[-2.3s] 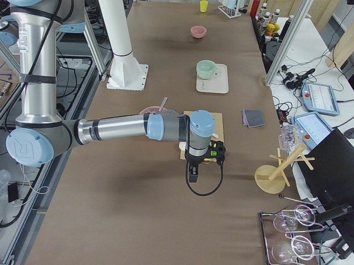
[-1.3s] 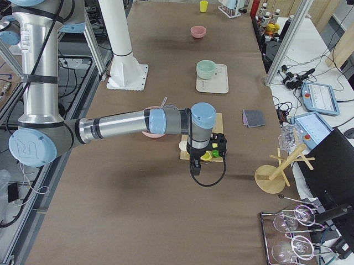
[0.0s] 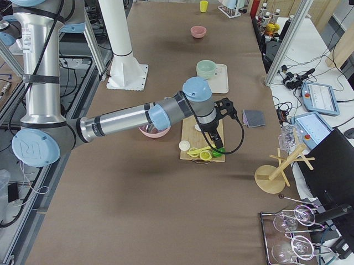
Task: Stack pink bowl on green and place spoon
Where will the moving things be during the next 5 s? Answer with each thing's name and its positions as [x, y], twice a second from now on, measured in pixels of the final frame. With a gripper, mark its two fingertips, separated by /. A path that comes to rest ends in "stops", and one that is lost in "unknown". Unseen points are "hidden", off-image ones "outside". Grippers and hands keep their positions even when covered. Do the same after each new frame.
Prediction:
robot's left gripper: outside outside [205, 6]/[202, 10] [201, 18]/[198, 22] [199, 23]/[197, 27] [199, 26]/[197, 28] [199, 27]/[198, 29] [198, 28]/[198, 29] [199, 28]/[198, 29] [199, 29]/[199, 29] [202, 29]/[202, 29]
robot's right gripper: [210, 131]/[219, 147] [209, 128]/[216, 143] [208, 122]/[212, 136] stops

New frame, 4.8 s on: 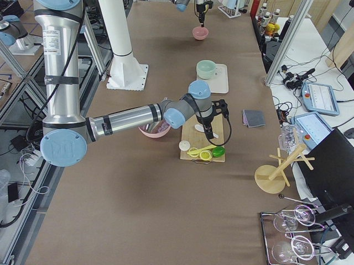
small pink bowl: [200, 33] [203, 35] [205, 35] [206, 35] [206, 36] [207, 36] [209, 37] [211, 39] [210, 46] [209, 53] [208, 58]
robot's left gripper: [201, 29]/[201, 29] [204, 30]/[204, 30] [205, 30]/[205, 30] [206, 30]/[206, 31] [206, 30]/[206, 31] [205, 34]/[205, 35] [205, 34]/[205, 35] [212, 36]/[212, 36] [213, 39]/[213, 39] [207, 50]/[207, 50] [205, 55]/[205, 56]

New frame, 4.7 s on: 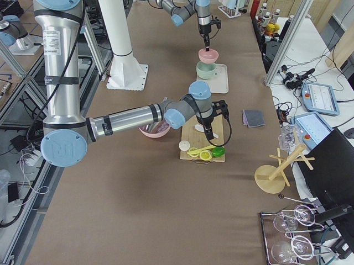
small pink bowl: [209, 56] [208, 60] [207, 63] stops
robot's left gripper: [206, 52]/[206, 53] [205, 57]/[205, 57] [204, 59]/[204, 60] [205, 61]/[205, 61] [205, 62]/[205, 62] [205, 62]/[205, 62] [207, 57]/[208, 61] [208, 36]/[208, 41] [211, 9]/[209, 14] outside outside
robot's right gripper: [206, 124]/[211, 138] [206, 124]/[211, 138] [207, 124]/[211, 138] [207, 124]/[211, 138] [207, 124]/[211, 138] [207, 123]/[211, 138] [207, 123]/[211, 137] [209, 120]/[212, 135] [210, 118]/[211, 132] [208, 117]/[209, 131] [212, 121]/[210, 132]

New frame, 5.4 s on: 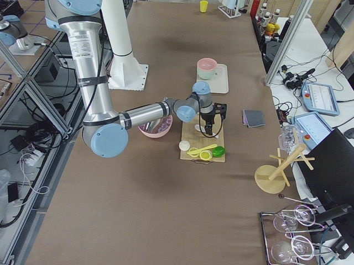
white spoon: [205, 131] [205, 131] [205, 130] [209, 122] [213, 114] [214, 91] [214, 75] [213, 67] [212, 63] [210, 65] [208, 67]
robot's right gripper: [213, 125]/[211, 135] [214, 128]/[212, 136] [213, 131]/[212, 136] [213, 131]/[212, 133] [219, 118]/[219, 120] [223, 93]/[222, 95] [222, 71]/[220, 73] [221, 61]/[219, 63] [218, 66]/[216, 67] [215, 67]/[213, 68] [213, 67]/[211, 68]

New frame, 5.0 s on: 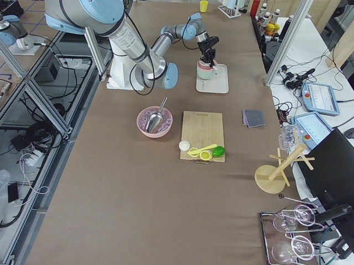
robot's right gripper: [213, 67]/[212, 68] [212, 67]/[210, 68] [212, 66]/[210, 69] [215, 64]/[209, 71] [221, 77]/[219, 86] [226, 100]/[229, 112] [212, 143]/[218, 158] [184, 174]/[187, 192] [180, 177]/[182, 196] [181, 176]/[183, 195] [182, 174]/[185, 193]

